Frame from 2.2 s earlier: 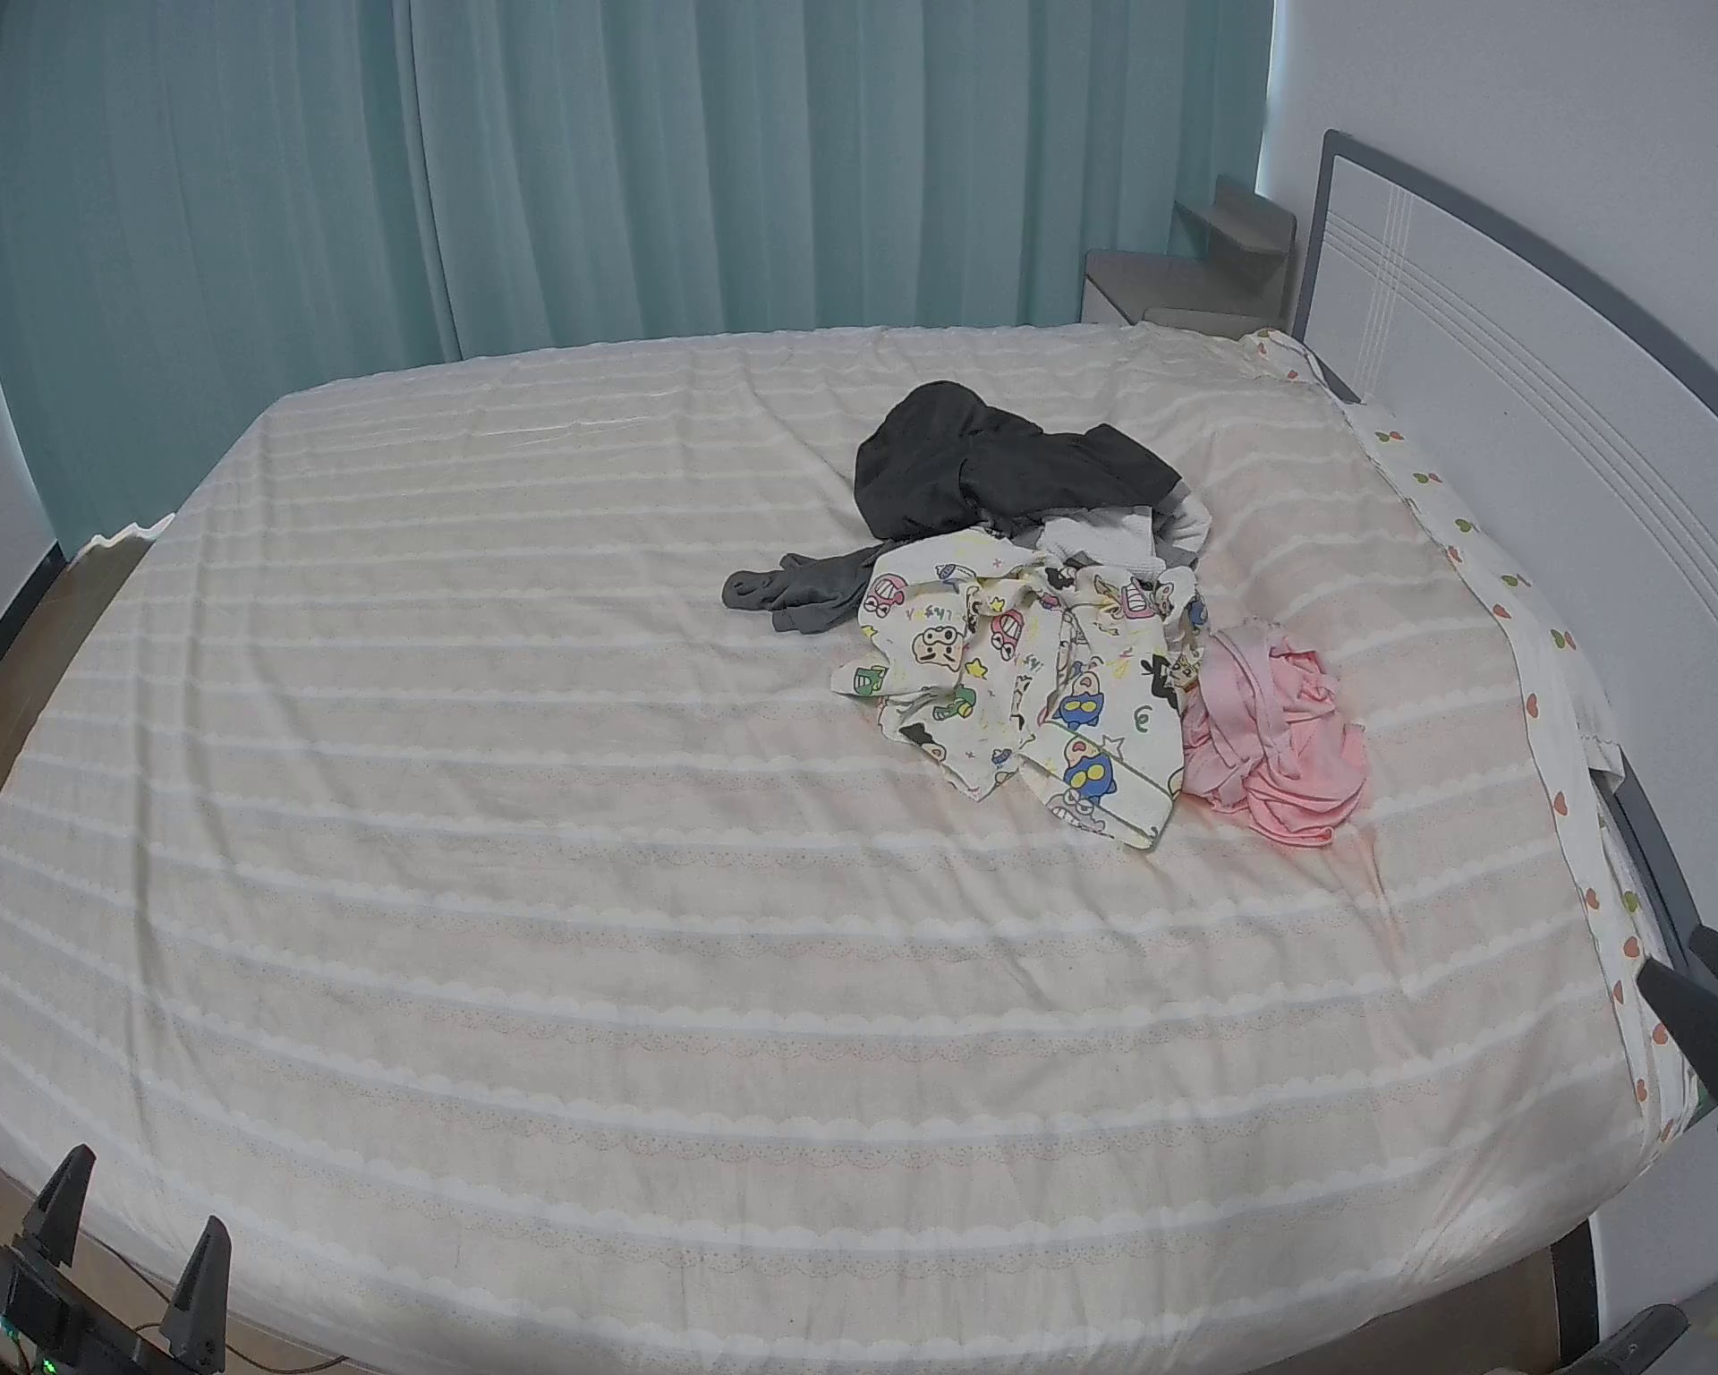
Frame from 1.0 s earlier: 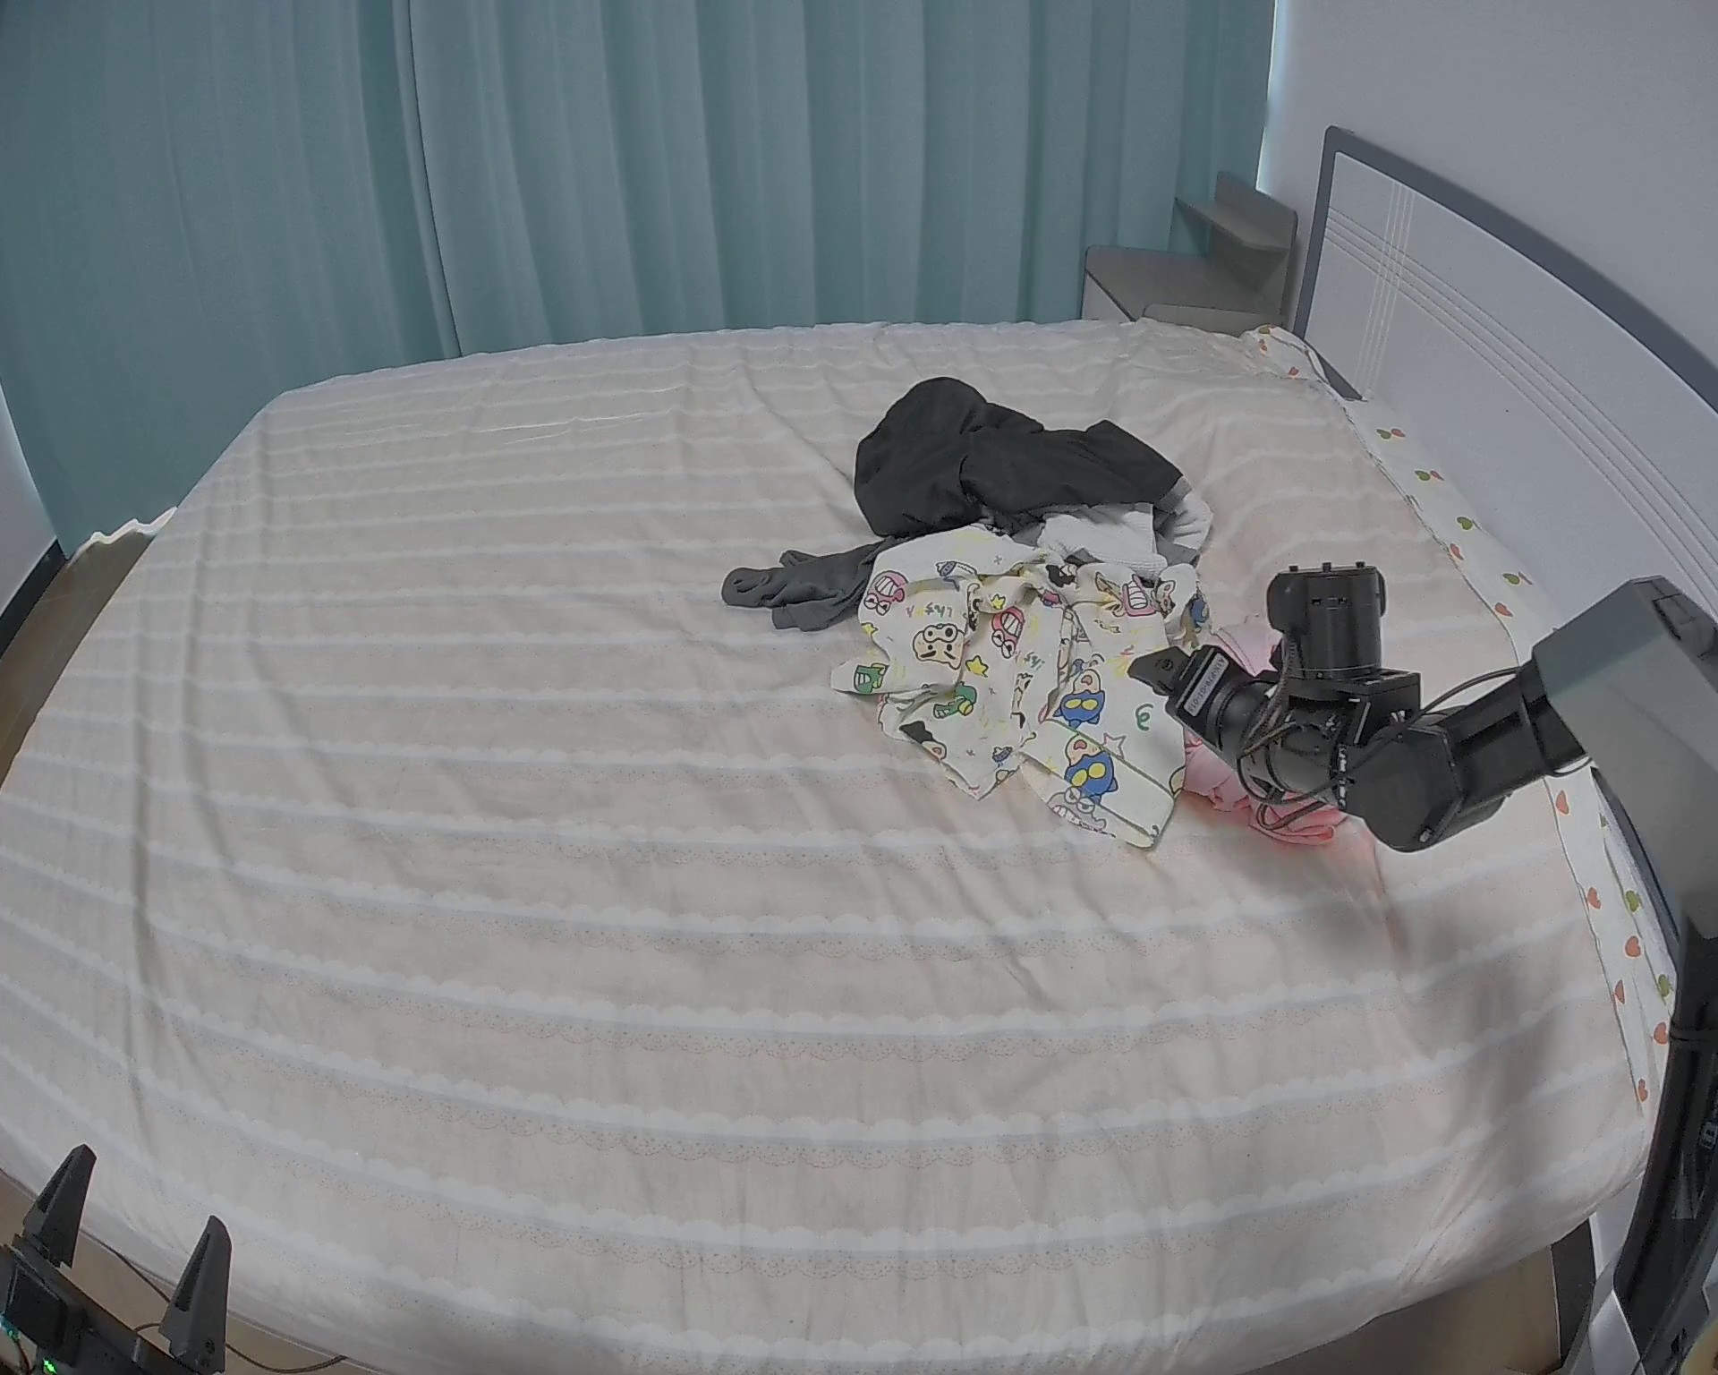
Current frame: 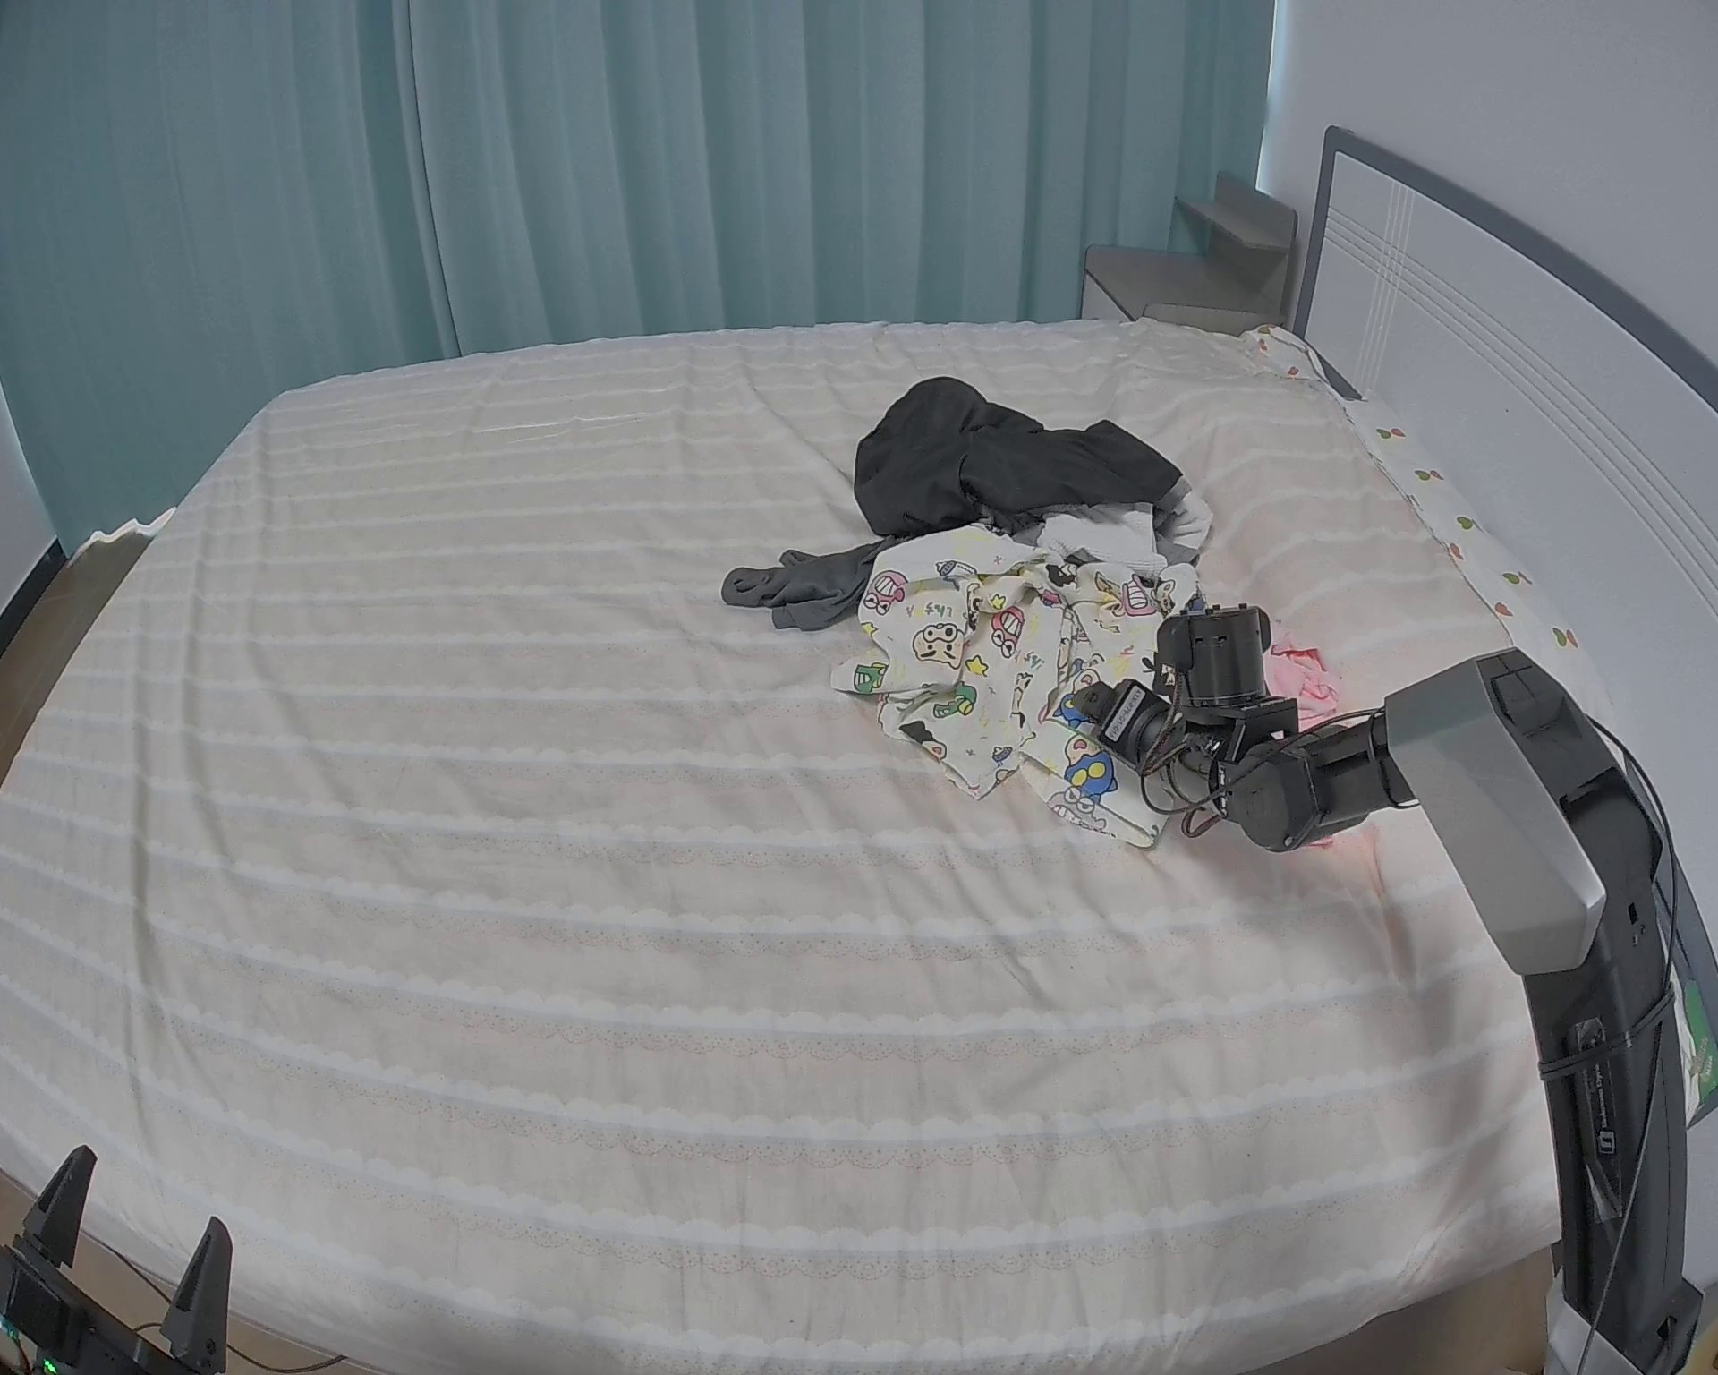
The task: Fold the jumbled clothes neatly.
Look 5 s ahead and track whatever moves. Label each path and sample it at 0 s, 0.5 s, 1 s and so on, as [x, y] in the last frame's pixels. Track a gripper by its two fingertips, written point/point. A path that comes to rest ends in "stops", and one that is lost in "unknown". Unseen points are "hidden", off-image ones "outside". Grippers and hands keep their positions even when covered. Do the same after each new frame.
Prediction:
cream cartoon-print pajama shirt: [1031, 677] [1035, 685] [1042, 693] [1058, 701] [1068, 707] [1028, 639] [1043, 612] [1064, 612] [1070, 626] [1058, 635] [1036, 638]
robot's left gripper: [88, 1159]/[210, 1229] [88, 1160]/[210, 1229] [92, 1160]/[215, 1233] [61, 1034]/[145, 1155] [379, 987]/[458, 1104] [656, 954]/[768, 1050] [745, 920]/[877, 986] [826, 899]/[966, 954] [859, 924]/[895, 935] [815, 971]/[821, 973] [651, 736]/[658, 736]
robot's right gripper: [1079, 689]/[1164, 749] [1102, 753]/[1106, 756] [1114, 797]/[1119, 800] [1149, 721]/[1154, 726] [1131, 398]/[1134, 406] [1070, 165]/[1073, 177] [1076, 124]/[1079, 138] [1091, 98]/[1093, 112] [1092, 118]/[1094, 133] [1169, 218]/[1171, 231] [1351, 336]/[1353, 345]

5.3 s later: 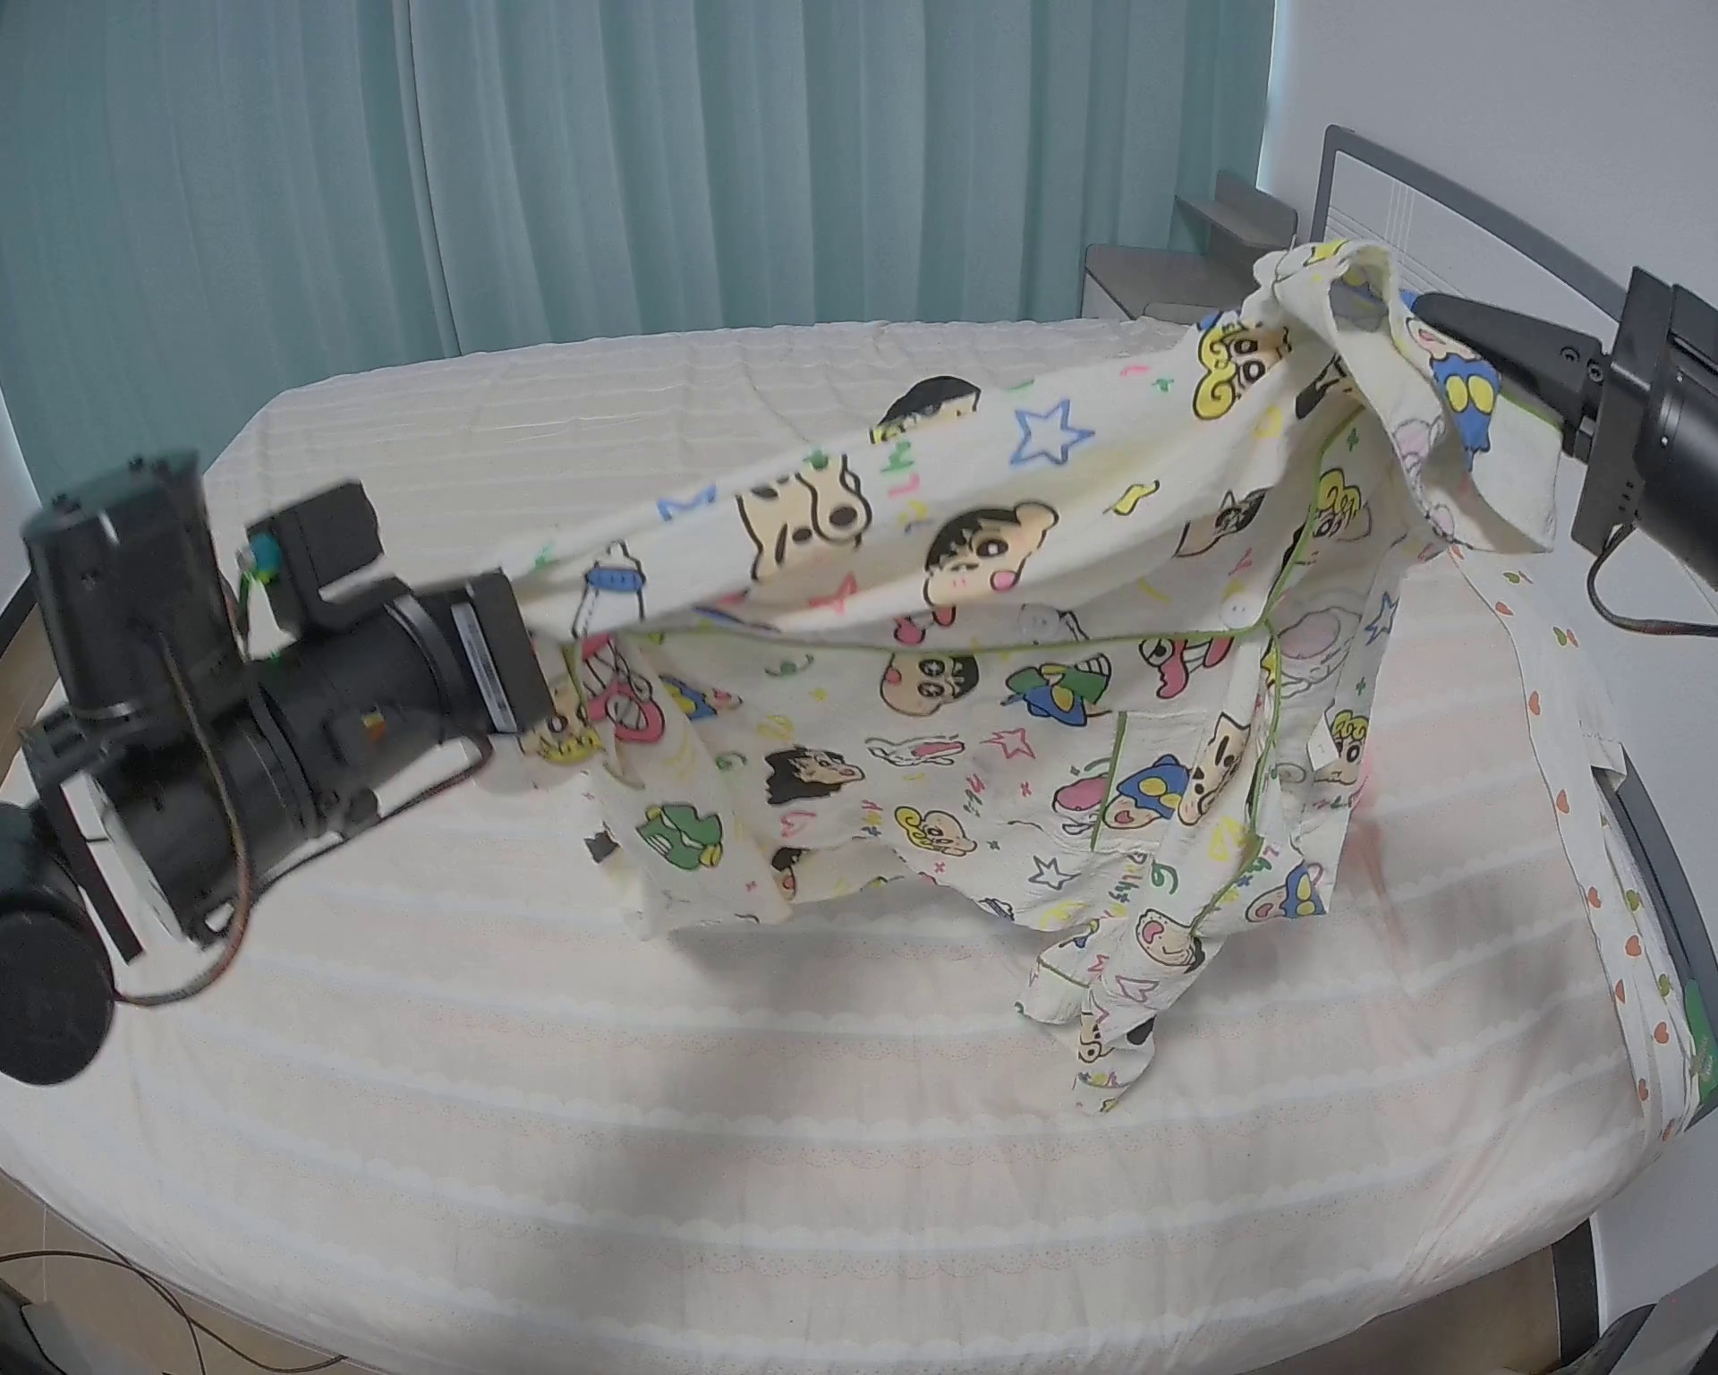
cream cartoon-print pajama shirt: [1023, 639] [1004, 642] [986, 644] [974, 651] [952, 638] [922, 657] [887, 665] [862, 661] [846, 682] [854, 706] [876, 823]
robot's left gripper: [548, 563]/[555, 562] [385, 406]/[391, 402] [359, 485]/[366, 482] [343, 485]/[350, 482] [322, 476]/[329, 474] [304, 468]/[311, 465] [276, 465]/[283, 462] [250, 464]/[257, 461] [236, 495]/[242, 493] [220, 535]/[226, 532] [198, 572]/[203, 570]
robot's right gripper: [1428, 278]/[1429, 287] [1521, 211]/[1520, 222] [1520, 312]/[1519, 322] [1507, 328]/[1505, 337] [1500, 336]/[1498, 346] [1455, 353]/[1454, 362] [1388, 375]/[1388, 384] [1346, 335]/[1347, 345] [1336, 361]/[1336, 371] [1393, 439]/[1392, 448] [1534, 463]/[1528, 471]

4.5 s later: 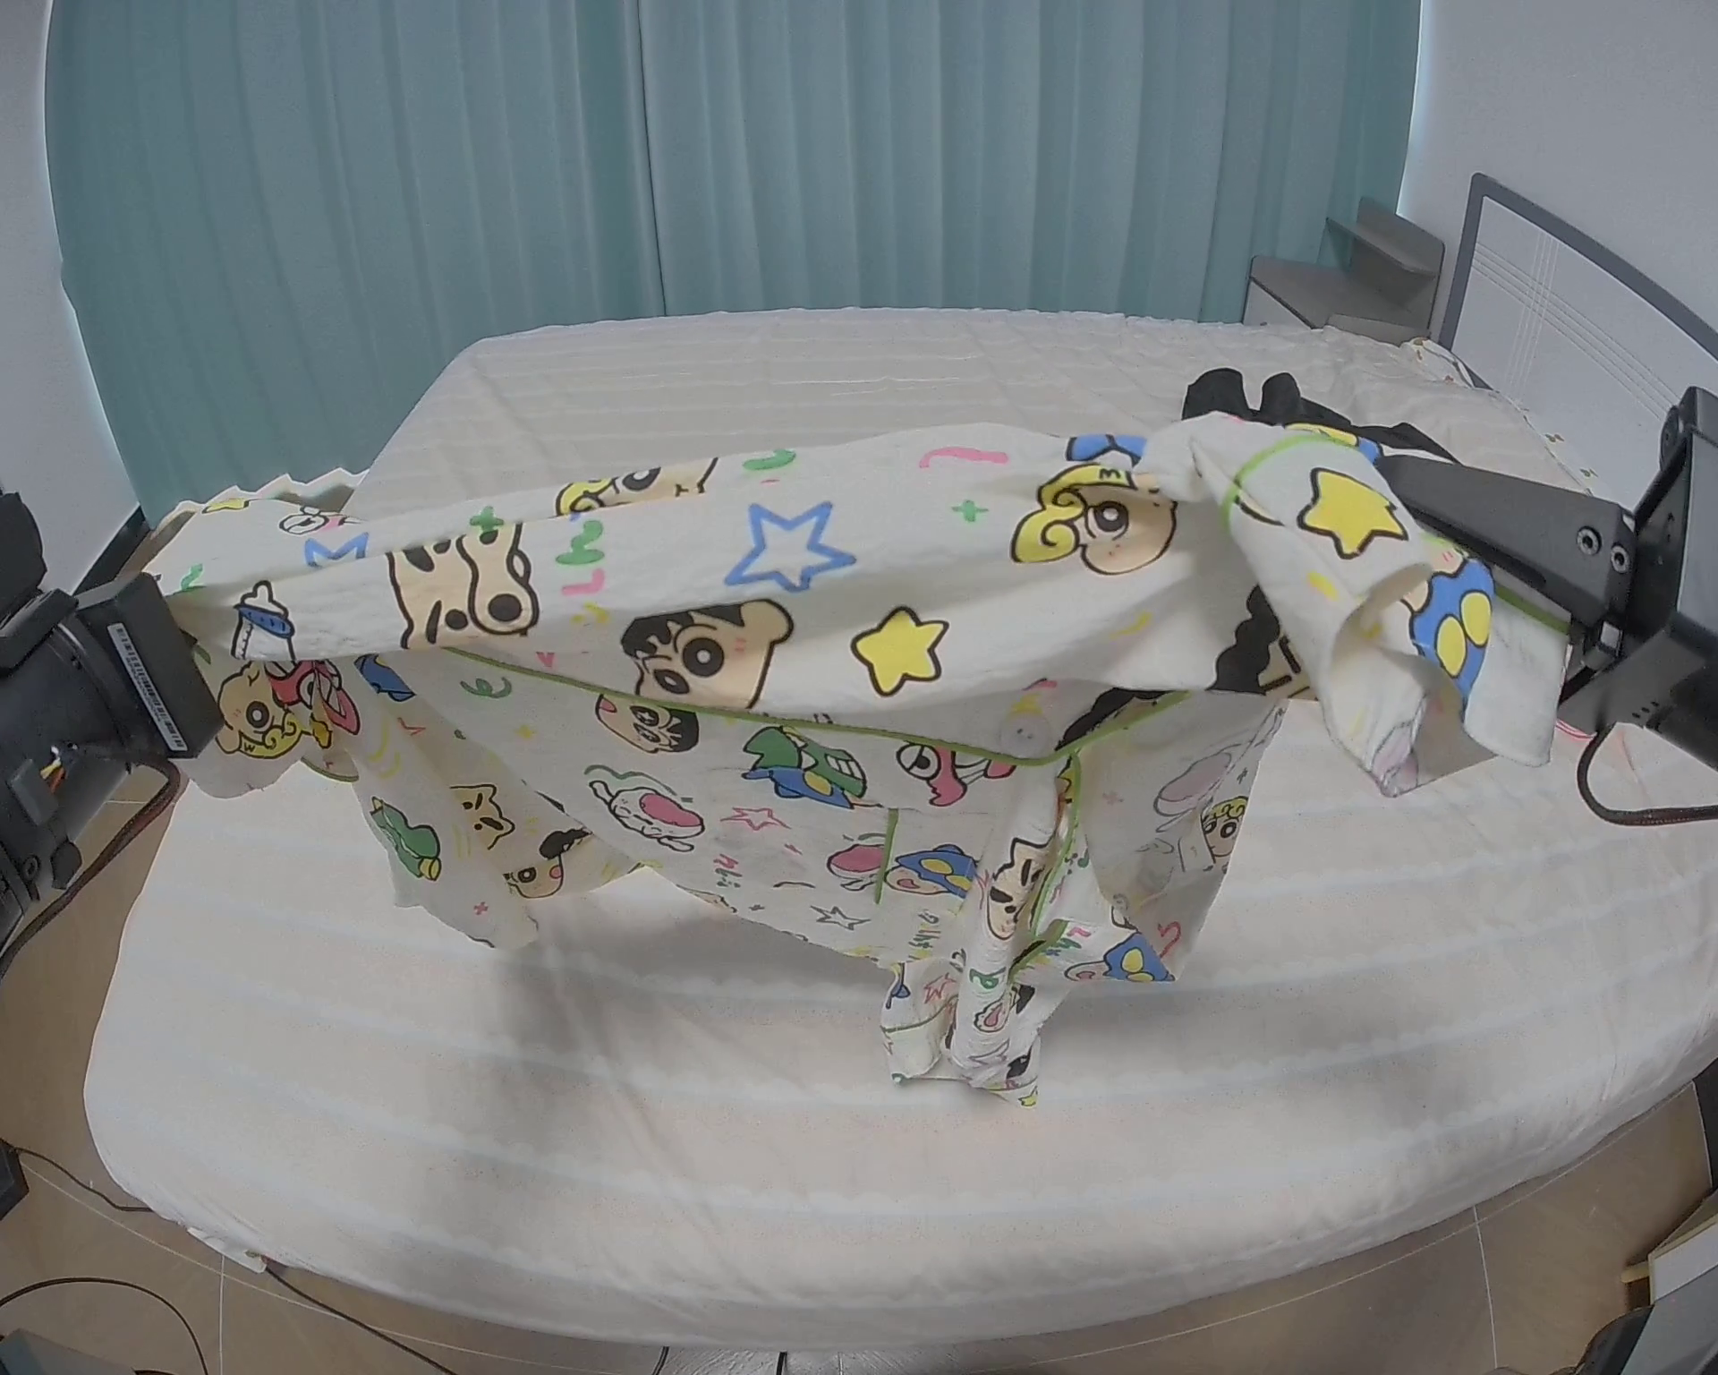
cream cartoon-print pajama shirt: [854, 706] [876, 823] [899, 940] [884, 950] [868, 964] [850, 985] [843, 998] stops
robot's left gripper: [220, 535]/[226, 532] [198, 572]/[203, 570] [256, 798]/[262, 798] [339, 840]/[345, 841] [434, 778]/[441, 778] [523, 794]/[530, 793] [528, 786]/[571, 773] [451, 770]/[544, 703] [407, 708]/[493, 636] [419, 828]/[505, 756] [394, 962]/[474, 876]
robot's right gripper: [1393, 439]/[1392, 448] [1534, 463]/[1528, 471] [1479, 610]/[1475, 615] [1327, 673]/[1328, 677] [1223, 656]/[1227, 660] [1152, 697]/[1157, 701] [1093, 691]/[1144, 729] [1081, 580]/[1131, 686] [1110, 671]/[1167, 777] [1154, 652]/[1212, 752] [1174, 863]/[1251, 928]

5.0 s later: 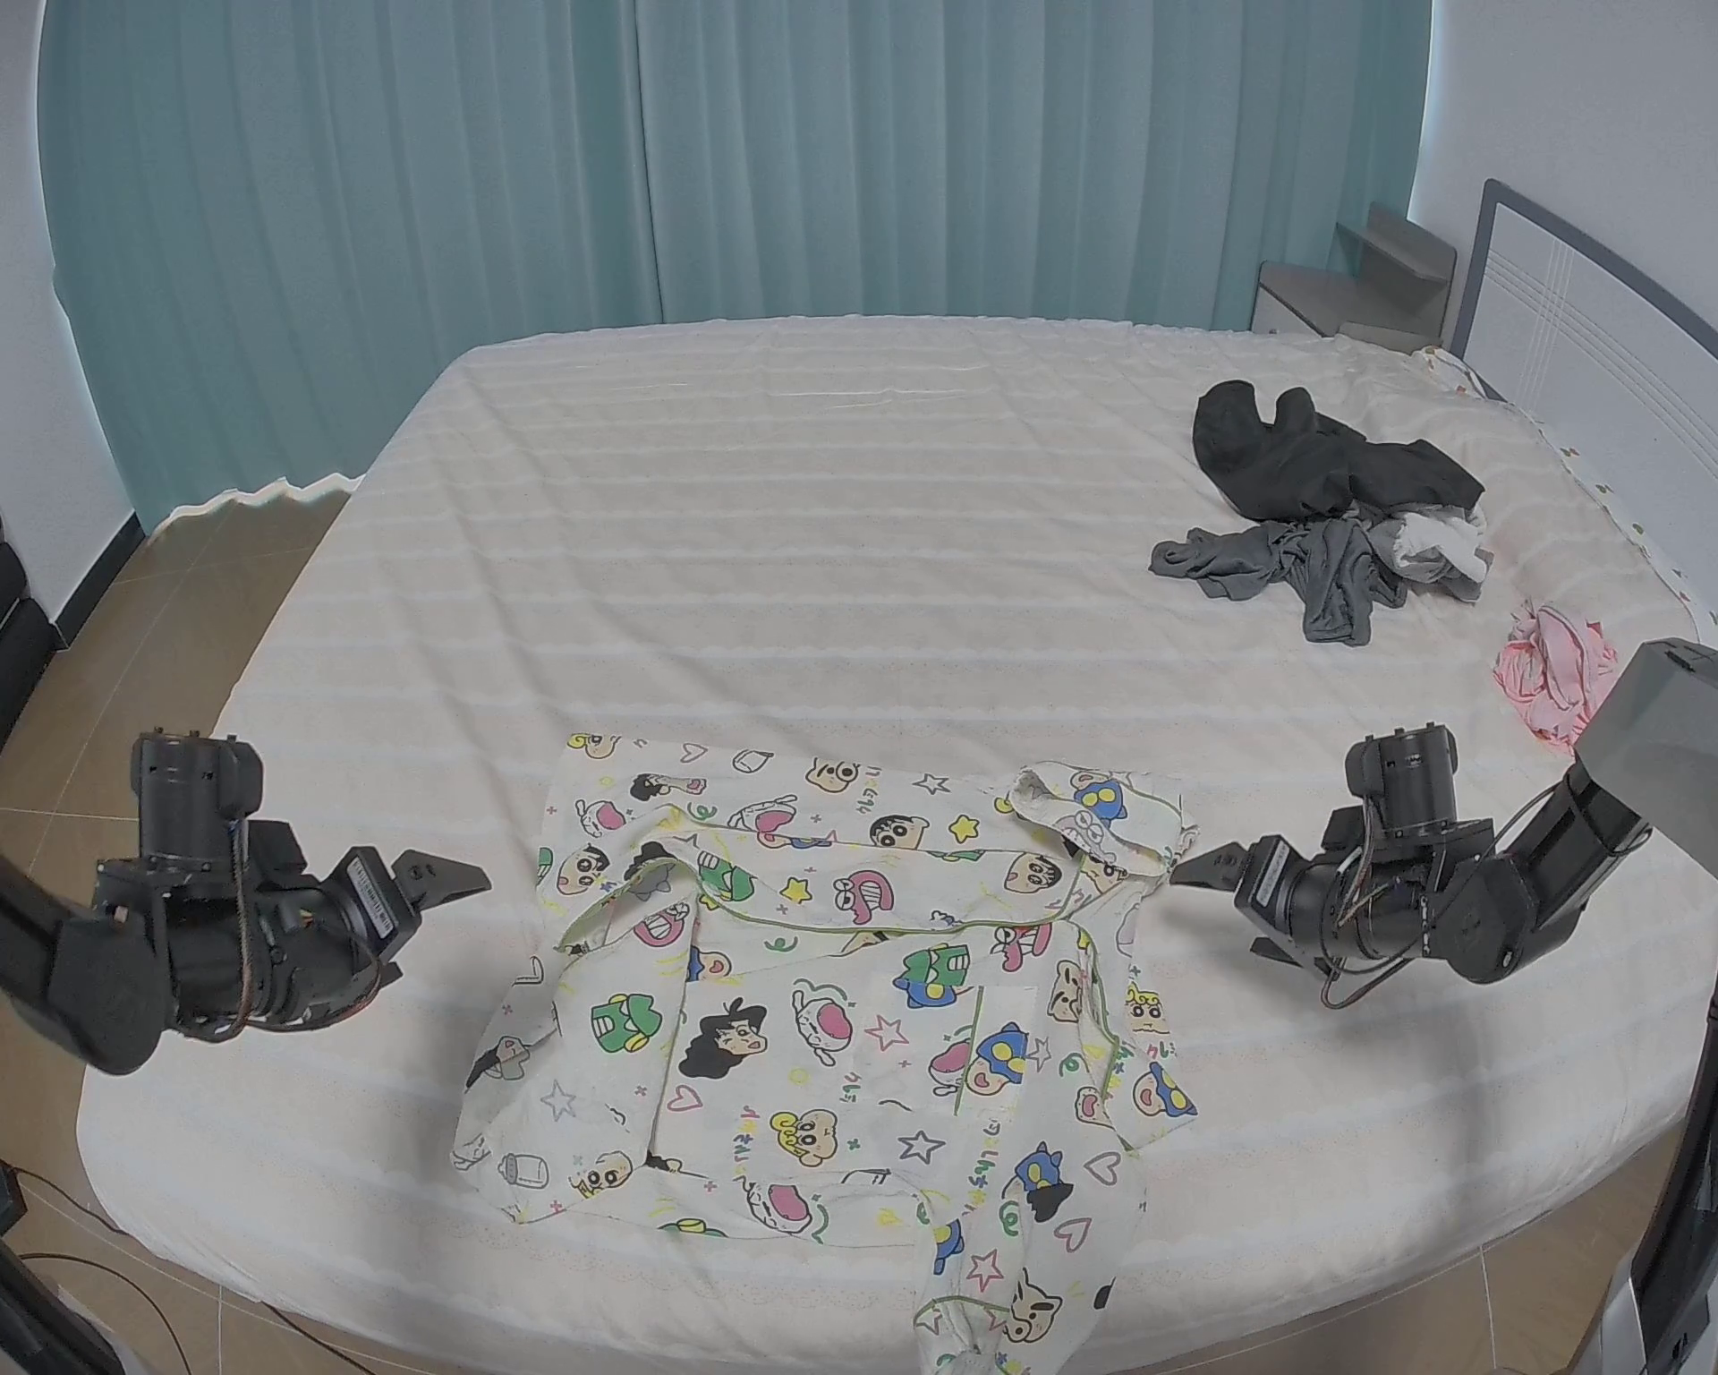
cream cartoon-print pajama shirt: [838, 1002] [838, 1002] [838, 1002] [838, 1002] [838, 1002] [838, 1002] [838, 1002] [838, 1002] [844, 1002] [870, 1004] [910, 1009]
robot's left gripper: [394, 962]/[474, 876] [367, 1020]/[427, 913] [356, 1017]/[408, 901] [353, 1017]/[401, 897] [348, 1003]/[390, 879] [348, 1004]/[390, 879] [348, 1009]/[390, 885] stops
robot's right gripper: [1174, 863]/[1251, 928] [1119, 930]/[1200, 994] [1106, 954]/[1182, 1031] [1118, 933]/[1183, 1028] [1132, 943]/[1198, 1039] [1143, 950]/[1210, 1043] [1124, 962]/[1204, 1044] [1128, 993]/[1141, 1005] [1165, 1001]/[1169, 1005] [1267, 974]/[1271, 977] [1363, 982]/[1366, 985]

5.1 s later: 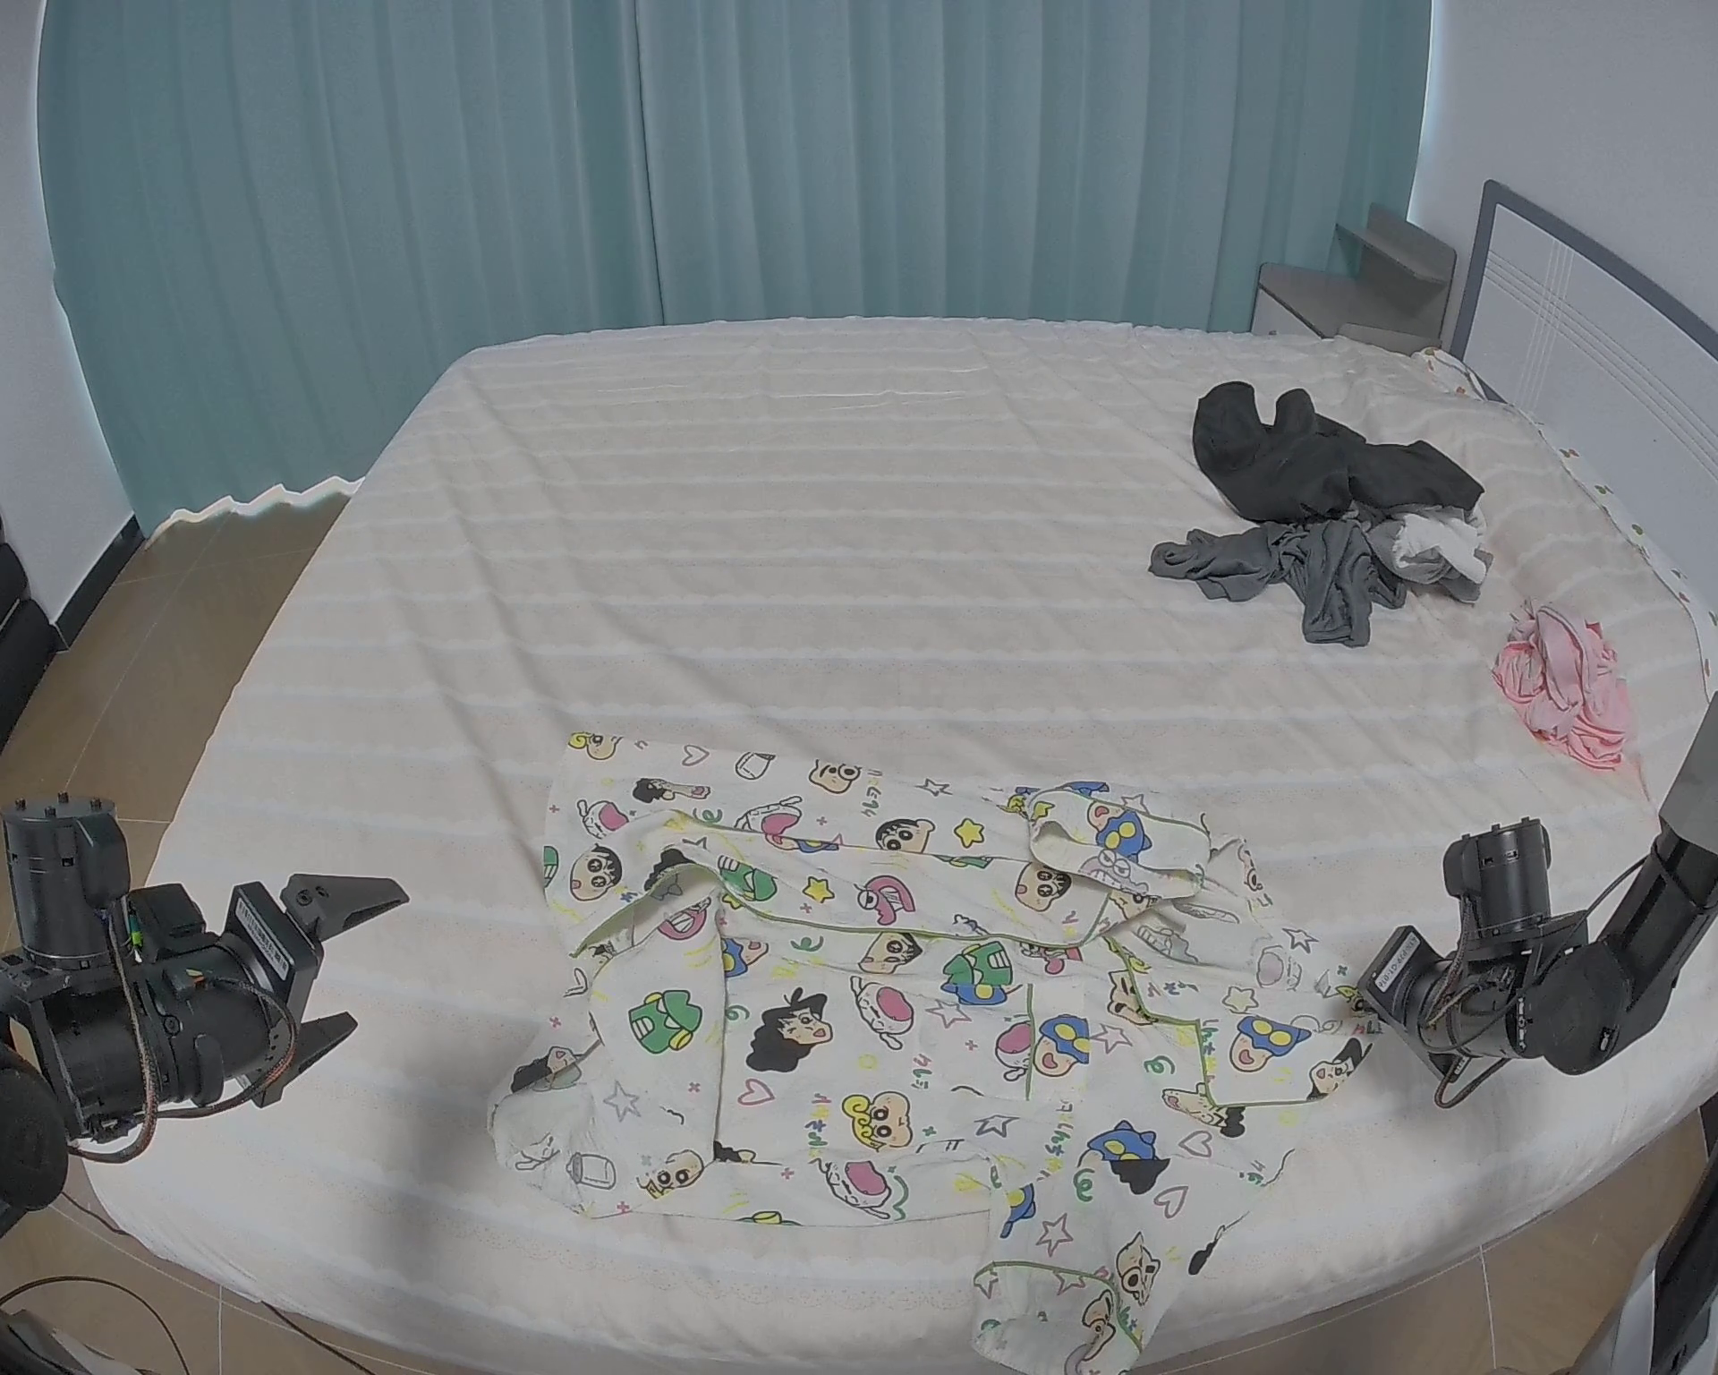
robot's right gripper: [1372, 989]/[1375, 992] [1343, 921]/[1400, 989] [1266, 908]/[1344, 954] [1242, 892]/[1317, 933] [1258, 903]/[1261, 905] [1341, 844]/[1344, 845] [1339, 849]/[1379, 872] [1328, 764]/[1399, 823] [1137, 725]/[1200, 826] [1076, 764]/[1137, 867] [1095, 720]/[1149, 820]

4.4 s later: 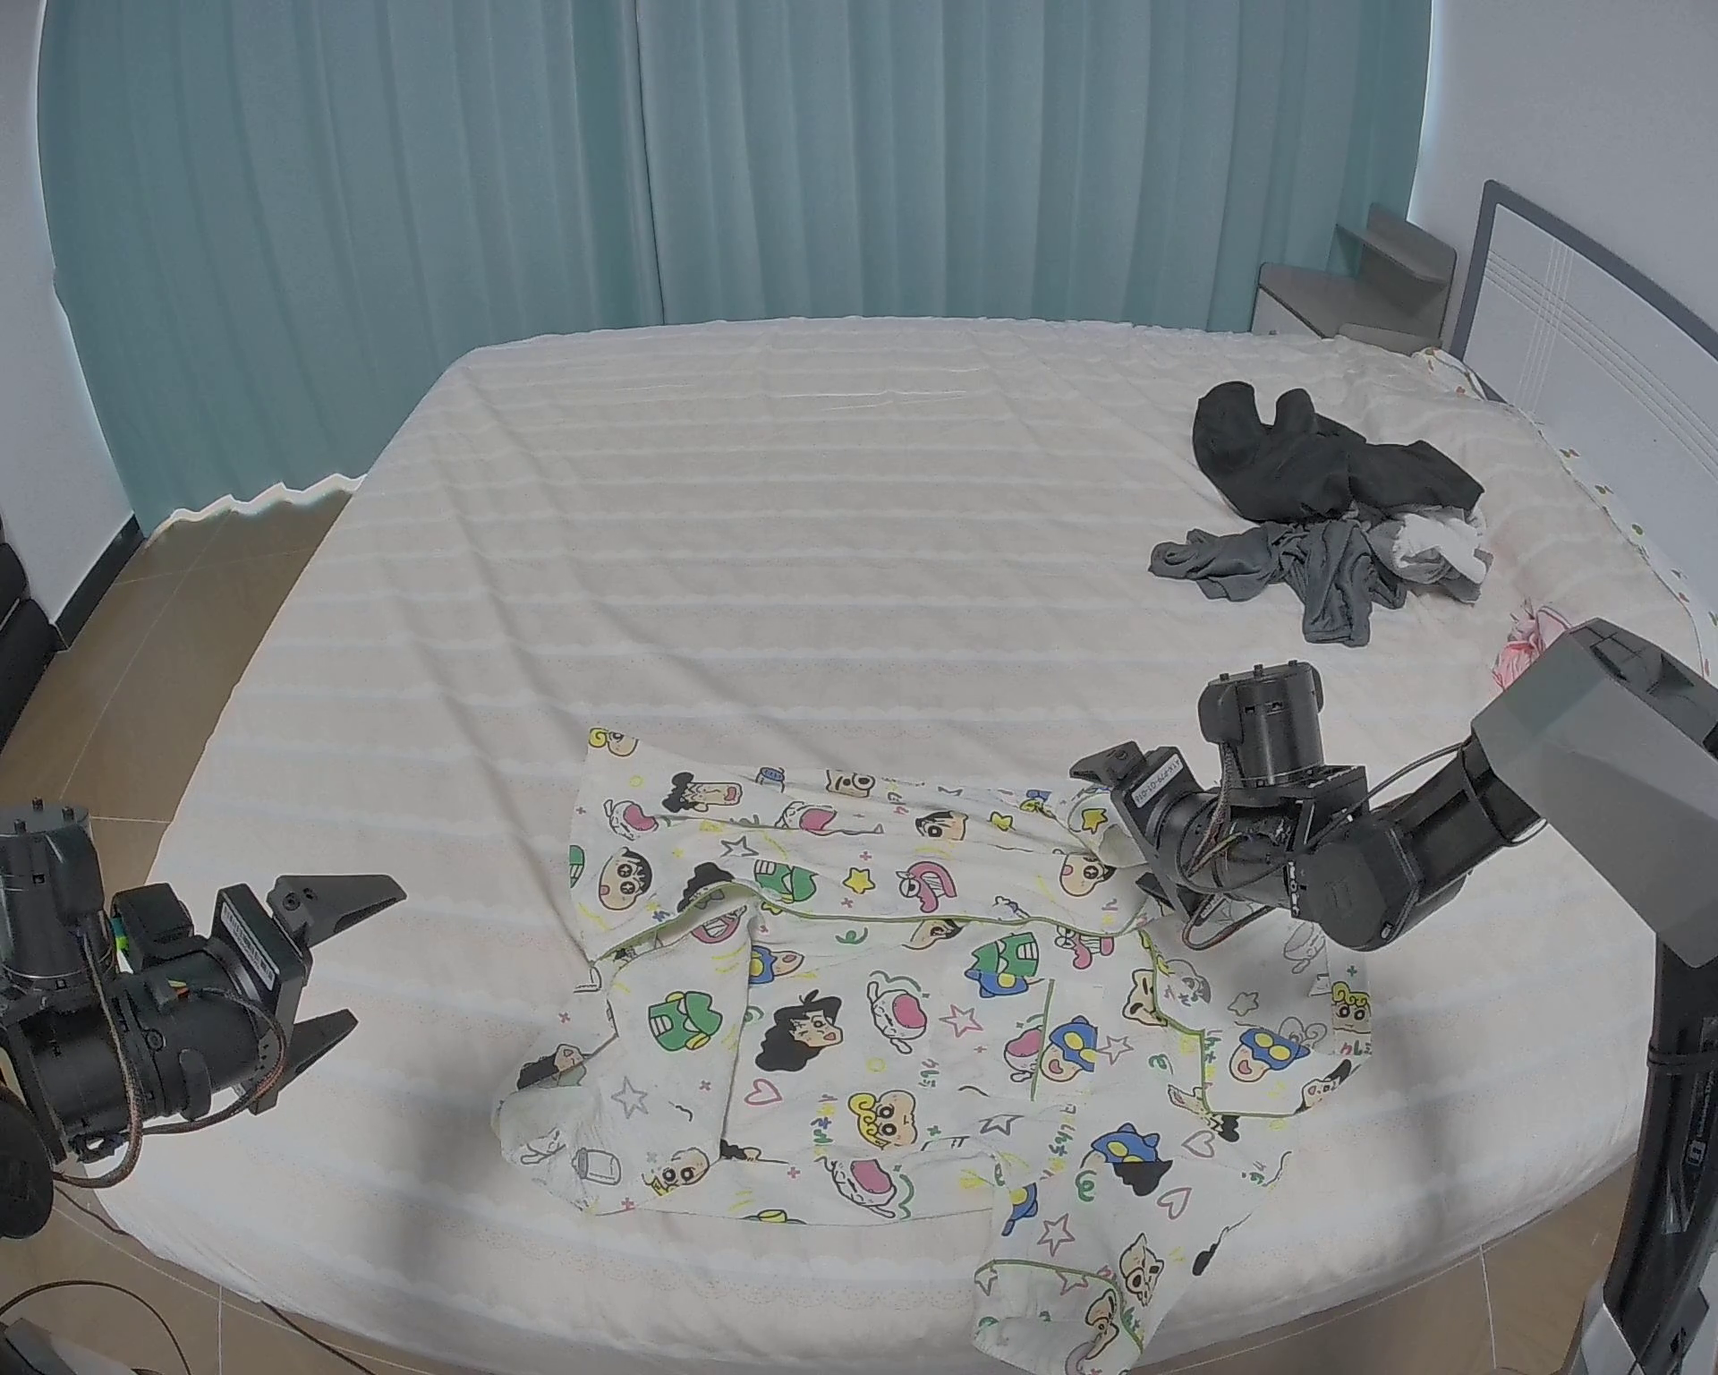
robot's left gripper: [345, 1013]/[385, 890] [347, 1015]/[387, 892] [349, 1012]/[389, 889] [357, 1026]/[401, 909] [465, 1070]/[547, 982] [591, 1085]/[701, 1023] [631, 1052]/[735, 985] [644, 1018]/[701, 980] [620, 974]/[624, 970] [577, 977]/[621, 949] [564, 987]/[653, 924]
robot's right gripper: [1078, 758]/[1139, 862] [1091, 740]/[1148, 841] [1110, 591]/[1162, 689] [1134, 627]/[1197, 722] [1248, 764]/[1319, 864] [1354, 811]/[1424, 903] [1356, 789]/[1423, 879] [1345, 799]/[1413, 887] stops

